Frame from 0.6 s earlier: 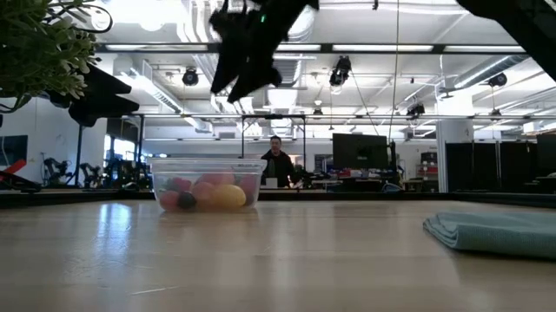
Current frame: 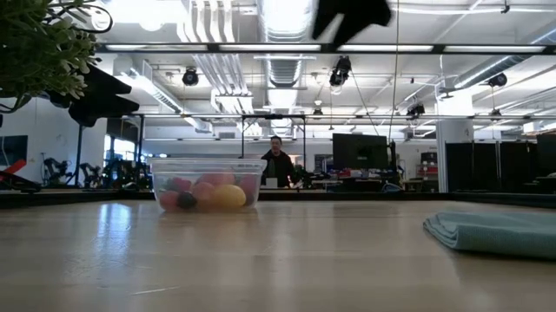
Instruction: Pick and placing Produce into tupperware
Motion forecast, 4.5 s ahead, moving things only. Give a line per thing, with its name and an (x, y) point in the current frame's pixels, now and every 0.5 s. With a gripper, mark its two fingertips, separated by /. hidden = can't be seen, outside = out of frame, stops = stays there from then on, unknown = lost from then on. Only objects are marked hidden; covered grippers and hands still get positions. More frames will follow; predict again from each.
robot's right gripper: (310, 37)/(326, 49) (444, 36)/(441, 54) (503, 26)/(487, 51) (510, 7)/(493, 44) outside/(504, 4) outside outside/(474, 7) (503, 20)/(473, 50) (503, 40)/(474, 67) (503, 40)/(474, 67)

